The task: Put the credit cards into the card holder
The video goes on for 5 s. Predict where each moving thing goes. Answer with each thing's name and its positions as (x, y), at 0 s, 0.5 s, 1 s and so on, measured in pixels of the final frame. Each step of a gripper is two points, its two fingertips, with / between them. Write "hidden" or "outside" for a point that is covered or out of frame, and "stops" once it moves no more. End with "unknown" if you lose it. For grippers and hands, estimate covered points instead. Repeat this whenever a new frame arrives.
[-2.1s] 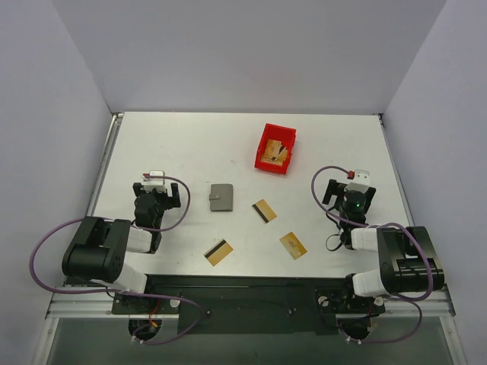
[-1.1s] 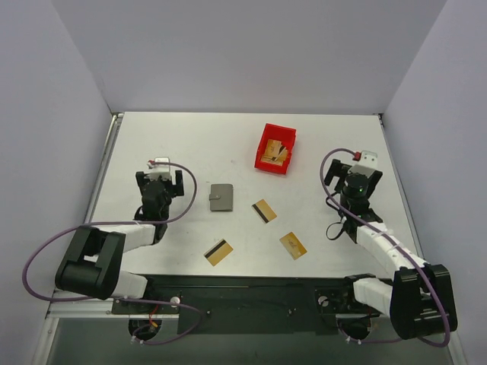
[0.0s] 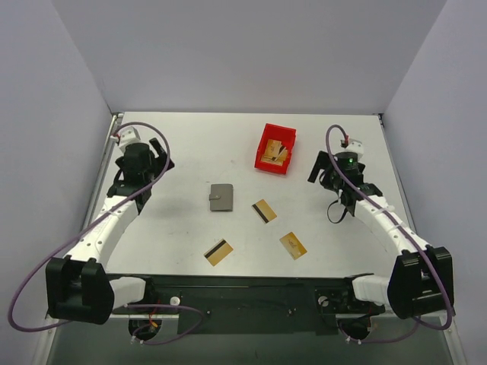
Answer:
grey card holder: (221, 198) (221, 198) (221, 198) (221, 198) (221, 198) (224, 200) (227, 200) (231, 202) (233, 203) (235, 192) (233, 168)
robot's left gripper: (146, 169)/(168, 156) (151, 189)/(171, 175) (160, 185)/(180, 174) (168, 182)/(186, 173) (169, 180)/(187, 172) (175, 175)/(193, 168) (191, 155)/(208, 161) (215, 173)/(226, 184) (229, 185)/(231, 189) (234, 183)/(234, 183) (221, 152)/(222, 152)
robot's right gripper: (313, 173)/(337, 181) (249, 190)/(271, 190) (230, 191)/(248, 194) (222, 191)/(234, 194) (225, 195)/(227, 195) (231, 197)/(231, 197) (232, 192)/(232, 192) (237, 192)/(237, 192) (239, 191)/(239, 191) (243, 187)/(246, 184) (245, 163)/(253, 162)

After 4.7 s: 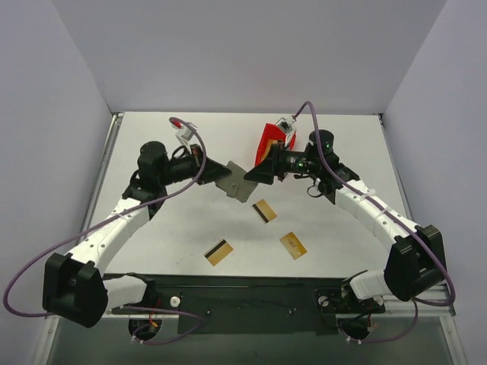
grey card holder: (237, 181) (231, 156) (229, 158) (236, 167) (240, 186) (243, 199) (243, 200) (239, 191) (226, 172) (223, 167) (223, 168)
robot's left gripper: (230, 170)/(231, 170) (219, 147)/(219, 148) (216, 146)/(217, 146) (209, 140)/(220, 146) (224, 163)/(230, 175) (243, 177)/(246, 186) (249, 190)/(250, 192) (248, 186)/(248, 186) (224, 160)/(225, 160) stops
robot's right gripper: (245, 176)/(251, 171) (243, 153)/(249, 154) (239, 150)/(239, 151) (248, 156)/(248, 156) (250, 176)/(250, 176) (250, 188)/(250, 188) (251, 190)/(251, 190) (254, 181)/(258, 176) (247, 165)/(258, 163) (233, 168)/(242, 168) (225, 169)/(235, 168)

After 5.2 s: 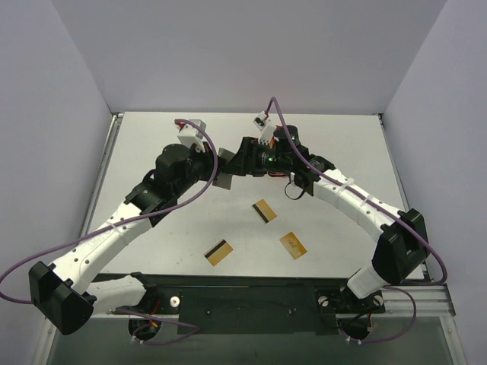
grey card holder: (224, 169) (224, 171) (223, 171) (221, 169) (221, 169) (221, 171) (220, 177) (221, 187) (239, 201) (236, 204) (219, 205)
robot's left gripper: (224, 160)/(225, 160) (224, 163)/(225, 163) (220, 160)/(221, 160) (218, 159)/(219, 159) (219, 159)/(220, 160) (219, 161)/(220, 161) (215, 165)/(216, 165) (206, 175)/(219, 173) (198, 188)/(213, 184) (193, 191)/(208, 186) (184, 194)/(192, 191)
robot's right gripper: (224, 170)/(233, 170) (228, 171)/(230, 171) (245, 173)/(249, 172) (238, 170)/(250, 167) (228, 175)/(236, 174) (231, 175)/(232, 175) (232, 177)/(232, 177) (234, 183)/(234, 183) (233, 197)/(233, 197) (231, 197)/(231, 197) (229, 190)/(229, 190)

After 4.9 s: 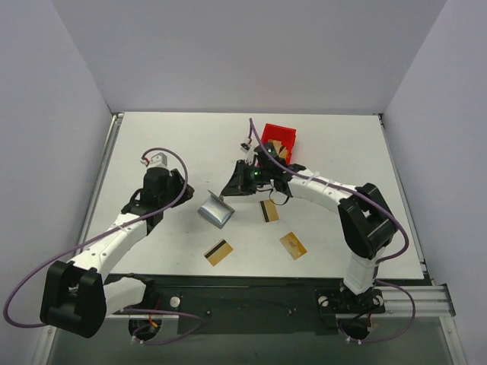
grey card holder: (216, 210) (227, 193) (234, 191) (240, 194) (244, 195) stops
robot's left gripper: (183, 193)/(193, 189) (192, 199)/(192, 199) (200, 207)/(200, 207) (203, 203)/(203, 203) (205, 204)/(206, 203) (203, 201)/(217, 199) (164, 193)/(188, 184) (171, 193)/(188, 187) (191, 206)/(194, 205) (197, 218)/(197, 218) (200, 224)/(200, 224)
robot's right gripper: (223, 193)/(223, 193) (251, 193)/(251, 193) (262, 201)/(262, 201) (264, 202)/(264, 202) (251, 193)/(261, 195) (270, 201)/(285, 201) (275, 197)/(299, 200) (269, 192)/(291, 194) (250, 215)/(268, 211) (247, 224)/(254, 222) (250, 223)/(250, 223)

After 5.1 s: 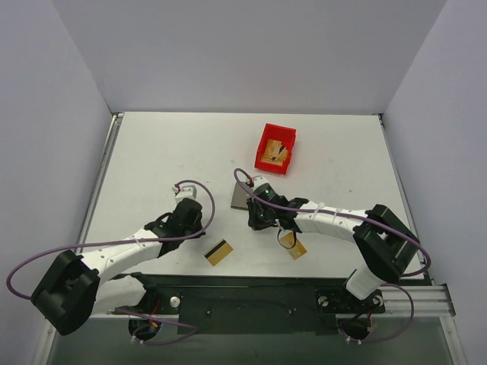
gold card with black stripe: (218, 252) (218, 252) (221, 258) (227, 261) (227, 264) stops
robot's left gripper: (201, 227)/(201, 227) (211, 238)/(211, 238) (210, 255)/(210, 255) (215, 263)/(215, 263) (218, 267)/(218, 267) (217, 269)/(217, 269) (215, 271)/(215, 271) (214, 236)/(214, 236) (221, 233)/(221, 233) (219, 243)/(219, 243) (219, 248)/(219, 248)
robot's right gripper: (249, 224)/(249, 224) (247, 229)/(247, 228) (241, 232)/(242, 232) (239, 237)/(240, 237) (236, 243)/(236, 243) (230, 253)/(231, 253) (236, 244)/(238, 243) (238, 266)/(244, 265) (231, 280)/(237, 281) (226, 281)/(233, 282) (227, 279)/(234, 281)

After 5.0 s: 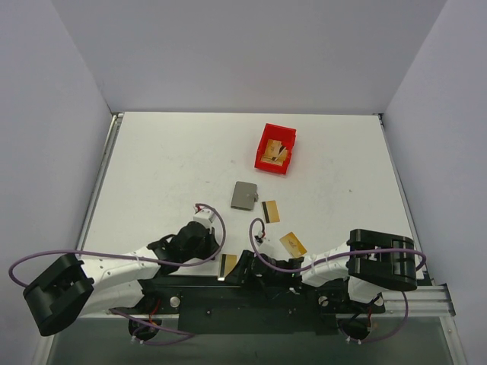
gold card with black stripe: (228, 268) (228, 268) (228, 268) (225, 264) (238, 238) (260, 190) (249, 169) (241, 172) (238, 176) (242, 174) (246, 179)
robot's left gripper: (219, 248)/(219, 248) (223, 248)/(223, 248) (225, 252)/(225, 252) (224, 254)/(224, 254) (216, 205)/(234, 207) (203, 164)/(219, 163) (229, 164)/(237, 167) (236, 170)/(240, 172) (238, 170)/(242, 173) (240, 171)/(242, 172) (245, 177)/(245, 177)
robot's right gripper: (227, 279)/(234, 281) (229, 278)/(235, 281) (229, 278)/(234, 281) (231, 279)/(231, 279) (227, 250)/(227, 250) (266, 195)/(266, 195) (252, 177)/(252, 177) (244, 190)/(244, 190) (245, 187)/(245, 187) (247, 184)/(247, 184) (254, 187)/(258, 184)

